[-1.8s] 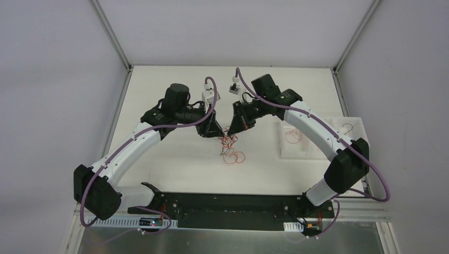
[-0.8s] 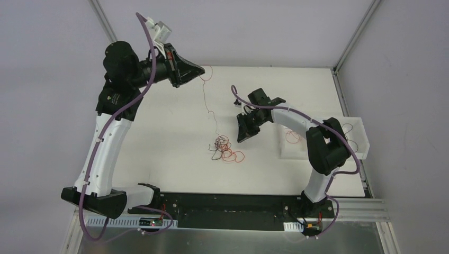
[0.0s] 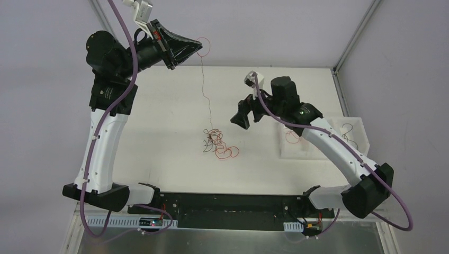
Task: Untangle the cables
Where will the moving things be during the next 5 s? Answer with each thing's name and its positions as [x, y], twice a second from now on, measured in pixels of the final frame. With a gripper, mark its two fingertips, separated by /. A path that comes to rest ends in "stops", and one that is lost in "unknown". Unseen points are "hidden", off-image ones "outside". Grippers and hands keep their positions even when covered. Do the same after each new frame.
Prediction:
pink cable: [207, 95] [200, 74] [180, 61] [197, 84] [227, 106] [229, 114] [226, 110] [232, 110] [225, 114] [246, 110] [278, 111]
robot's left gripper: [201, 42]/[202, 42] [199, 24]/[199, 24] outside [202, 53]/[202, 53] [232, 89]/[232, 89] [232, 88]/[233, 88] [232, 88]/[232, 88] [233, 88]/[233, 88] [234, 88]/[234, 88] [222, 87]/[231, 86] [217, 89]/[227, 90]
robot's right gripper: [231, 120]/[243, 106] [206, 128]/[214, 118] [220, 144]/[228, 132] [230, 127]/[241, 113] [232, 120]/[244, 106] [223, 105]/[230, 96] [237, 99]/[238, 98] [228, 106]/[237, 95] [229, 93]/[229, 93] [253, 92]/[253, 92] [296, 84]/[296, 84]

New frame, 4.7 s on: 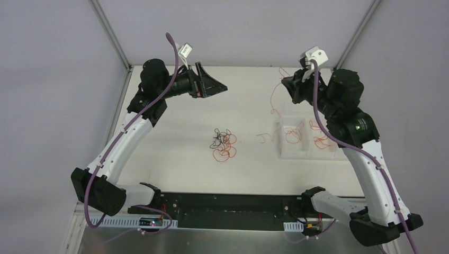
pink cable: [274, 111] [282, 112] [291, 115] [295, 113] [298, 106] [300, 107] [296, 124] [293, 137] stops
robot's left gripper: [217, 86]/[227, 87] [217, 90]/[227, 91] [217, 91]/[227, 93] [217, 91]/[227, 93] [217, 91]/[227, 93] [217, 93]/[227, 95] [217, 95]/[227, 98] [216, 97]/[226, 101] [211, 106]/[222, 107] [209, 127]/[216, 124] [210, 138]/[215, 134]
robot's right gripper: [282, 80]/[282, 80] [302, 87]/[302, 87] [305, 89]/[305, 89] [309, 83]/[309, 83] [311, 74]/[311, 74] [313, 79]/[313, 79] [299, 109]/[299, 109] [290, 127]/[290, 127] [290, 123]/[299, 121] [255, 120]/[265, 117] [227, 141]/[237, 139]

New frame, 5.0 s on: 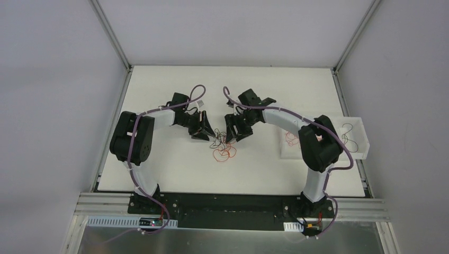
orange cable: [225, 149] [224, 149] [260, 145] [251, 122] [277, 106] [317, 116] [327, 126] [324, 132] [321, 139] stops
dark brown cable: [220, 139] [219, 140] [184, 129] [188, 135] stops
robot's left gripper: [210, 138]/[216, 135] [215, 141]/[216, 141] [181, 130]/[181, 130] [183, 129]/[185, 127] [195, 134]/[204, 135] [194, 135]/[204, 136] [194, 135]/[204, 136] [194, 133]/[204, 134] [195, 131]/[205, 131] [190, 131]/[202, 130] [175, 135]/[186, 131]
robot's right gripper: [227, 142]/[236, 140] [229, 144]/[229, 144] [261, 135]/[261, 135] [253, 111]/[253, 111] [276, 90]/[276, 90] [346, 94]/[346, 94] [348, 105]/[348, 105] [338, 125]/[338, 125] [326, 135]/[326, 135] [319, 133]/[327, 132] [303, 115]/[319, 113]

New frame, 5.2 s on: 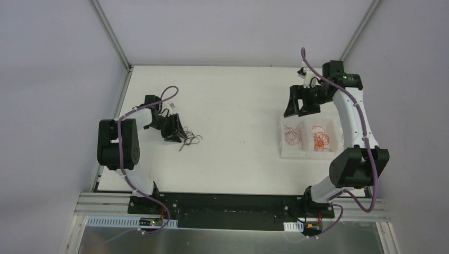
dark brown cable: [189, 138] [209, 138] [210, 138] [209, 138] [211, 126] [214, 115] [266, 112] [311, 112] [348, 125] [355, 128] [351, 129]
robot's left gripper: [181, 140]/[187, 138] [206, 139]/[206, 139] [200, 139]/[203, 137] [199, 134]/[203, 132] [196, 127]/[196, 126] [180, 114]/[180, 114] [198, 115]/[201, 115] [193, 115]/[204, 114] stops
robot's right gripper: [285, 116]/[298, 115] [238, 135]/[247, 133] [220, 140]/[229, 138] [220, 139]/[225, 137] [230, 139]/[230, 139] [259, 112]/[259, 112] [287, 100]/[287, 100] [337, 88]/[337, 88] [383, 106]/[383, 106] [387, 119]/[387, 119] [370, 125]/[370, 125]

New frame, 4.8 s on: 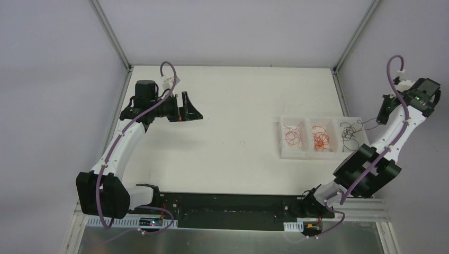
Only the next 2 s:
robot's left gripper: [191, 117]/[203, 116] [190, 117]/[203, 116] [186, 120]/[200, 119] [161, 107]/[177, 102] [154, 127]/[172, 122]
robot's right gripper: [380, 121]/[380, 121] [356, 128]/[356, 128] [356, 118]/[371, 117] [317, 92]/[341, 89] [261, 119]/[279, 117]

